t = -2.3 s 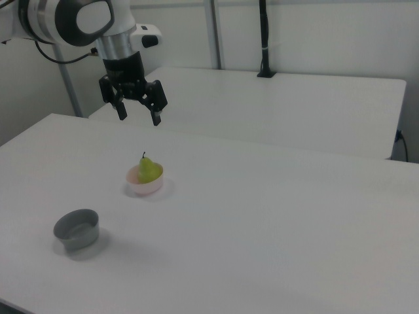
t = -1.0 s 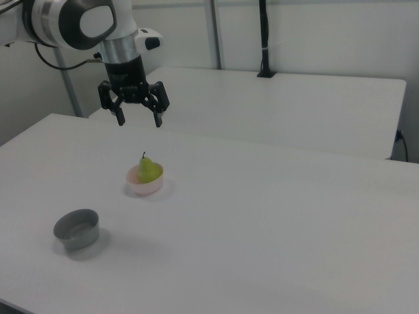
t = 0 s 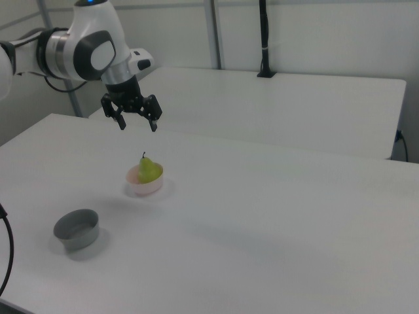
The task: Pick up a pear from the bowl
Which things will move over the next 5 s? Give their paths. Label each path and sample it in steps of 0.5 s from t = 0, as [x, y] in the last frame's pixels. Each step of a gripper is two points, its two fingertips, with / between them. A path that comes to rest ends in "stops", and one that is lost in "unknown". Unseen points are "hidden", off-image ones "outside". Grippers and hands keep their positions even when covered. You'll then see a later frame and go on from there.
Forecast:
green pear: [149, 171] [149, 171] [149, 171] [149, 171] [149, 171] [150, 169] [148, 158] [146, 146] [144, 135] [143, 128] [141, 120]
gripper: [154, 130]/[126, 128] [154, 143]/[127, 141] [152, 156]/[126, 155] [159, 166]/[134, 166] [163, 170]/[139, 171] [160, 171]/[141, 172] [159, 163]/[140, 164] [155, 150]/[136, 152] [154, 136]/[134, 135] [148, 122]/[127, 118] [148, 117]/[124, 112]

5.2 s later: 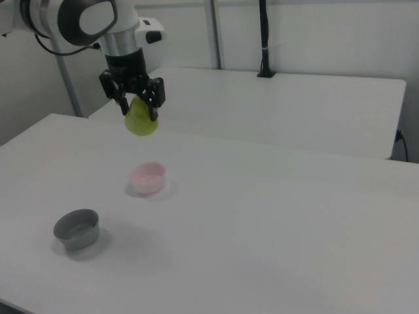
green pear: [141, 117] [160, 129] [184, 146] [208, 165] [227, 182] [236, 196] [239, 203] stops
gripper: [154, 119]/[129, 114] [174, 128]/[147, 126] [197, 146]/[171, 143] [218, 164]/[193, 161] [242, 184]/[218, 180] [250, 200]/[226, 196] [253, 203]/[225, 198] [257, 195]/[227, 190] [241, 175]/[210, 169] [201, 152]/[170, 143] [167, 136]/[137, 126]

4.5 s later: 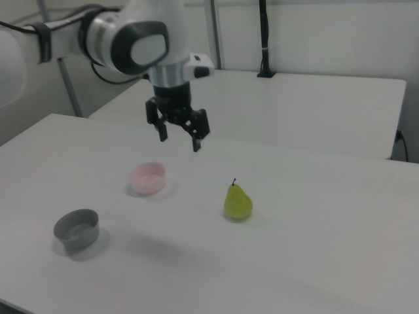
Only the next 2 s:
gripper: [196, 150]/[166, 141] [166, 135]/[136, 125] [151, 127]/[120, 119] [160, 124]/[128, 118] [163, 126]/[131, 120]

